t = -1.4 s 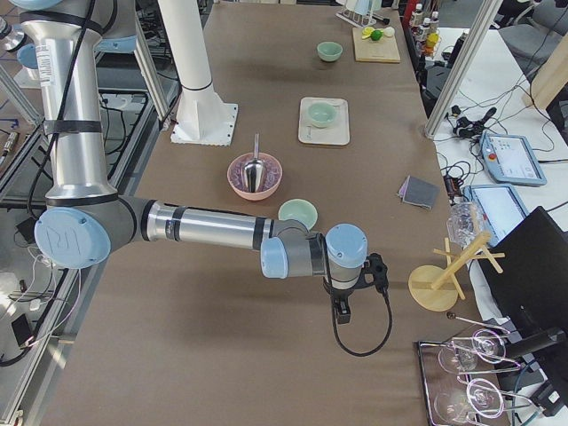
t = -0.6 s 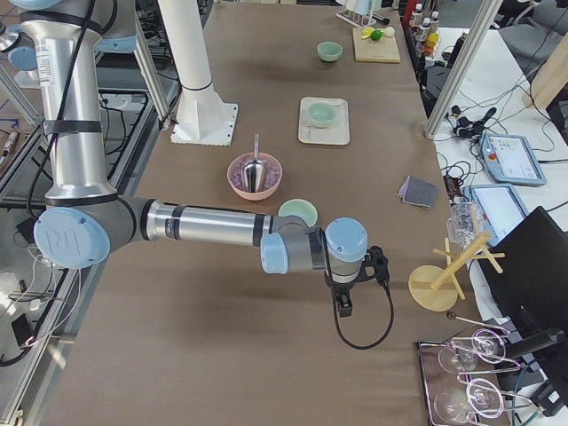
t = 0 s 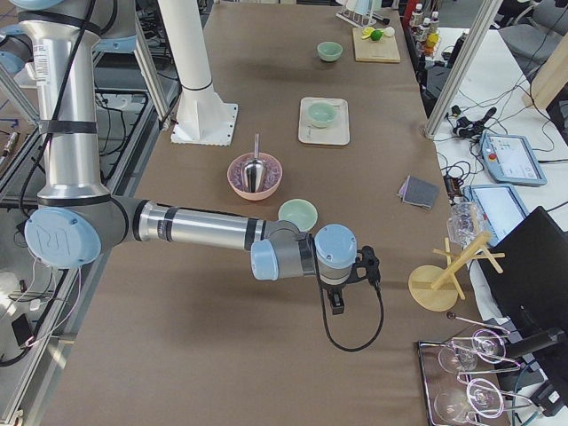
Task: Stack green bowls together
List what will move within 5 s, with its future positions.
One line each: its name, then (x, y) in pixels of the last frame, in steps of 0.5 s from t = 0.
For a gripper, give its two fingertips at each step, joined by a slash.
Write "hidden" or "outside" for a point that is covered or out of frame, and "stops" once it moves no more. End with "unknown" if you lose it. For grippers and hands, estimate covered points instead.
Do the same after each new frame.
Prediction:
green bowl: (297, 217) (297, 217) (297, 217) (297, 217) (297, 217) (297, 217) (298, 216) (298, 216) (316, 185) (330, 151) (330, 117)
robot's left gripper: outside outside outside (320, 4)/(320, 11) (323, 7)/(322, 14) (323, 7)/(323, 14) (323, 7)/(323, 14) (323, 7)/(323, 15) (324, 8)/(324, 15) (334, 11)/(334, 18) (336, 28)/(335, 35)
robot's right gripper: (328, 273)/(335, 304) (331, 251)/(337, 281) (329, 222)/(333, 248) (319, 212)/(324, 235) (305, 216)/(312, 238) (301, 224)/(305, 238) (300, 226)/(304, 239) (301, 230)/(301, 232) (311, 210)/(311, 211) (333, 162)/(333, 163) (329, 129)/(329, 130)

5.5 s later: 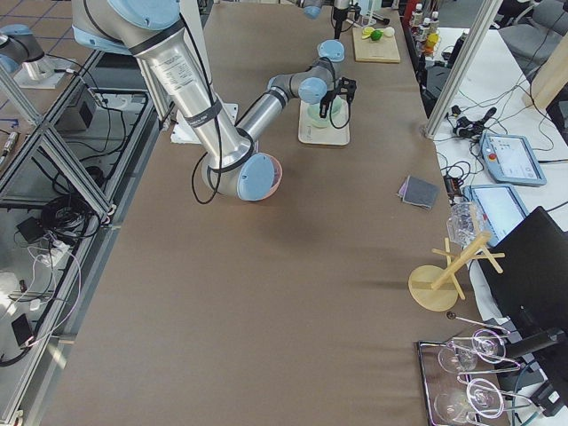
green bowl: (329, 51) (329, 51) (330, 52) (333, 54) (336, 54) (339, 53) (335, 67) (330, 82) (327, 93) (325, 100) (322, 106)
robot's left gripper: (334, 36)/(333, 43) (333, 39)/(332, 44) (332, 43)/(331, 45) (331, 44)/(331, 44) (331, 44)/(331, 44) (335, 45)/(335, 45) (336, 53)/(336, 53) (327, 75)/(327, 75) (320, 86)/(320, 87) (318, 90)/(318, 90) (319, 92)/(319, 93)
robot's right gripper: (323, 116)/(323, 117) (319, 112)/(319, 112) (317, 111)/(317, 112) (318, 114)/(318, 115) (320, 113)/(319, 114) (320, 111)/(319, 115) (324, 103)/(321, 120) (338, 127)/(336, 148) (344, 157)/(344, 179) (344, 174)/(346, 197) (344, 178)/(345, 201)

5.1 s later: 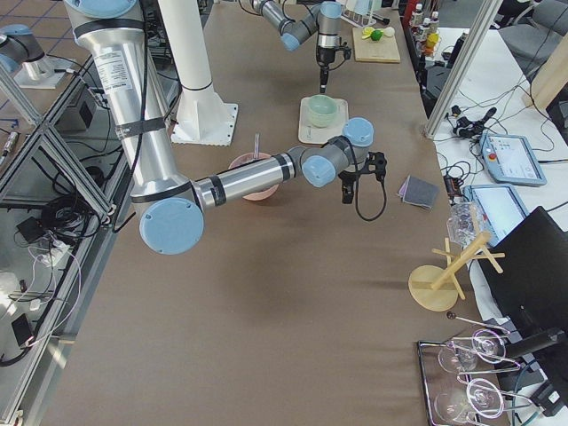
robot's left gripper: (319, 92)/(319, 93) (321, 86)/(321, 92) (327, 65)/(327, 72) (329, 27)/(326, 35) outside/(320, 6) outside stops
robot's right gripper: (344, 178)/(345, 201) (345, 179)/(346, 202) (348, 192)/(351, 216) (356, 219)/(362, 244) (360, 249)/(369, 277) (360, 263)/(369, 293) stops

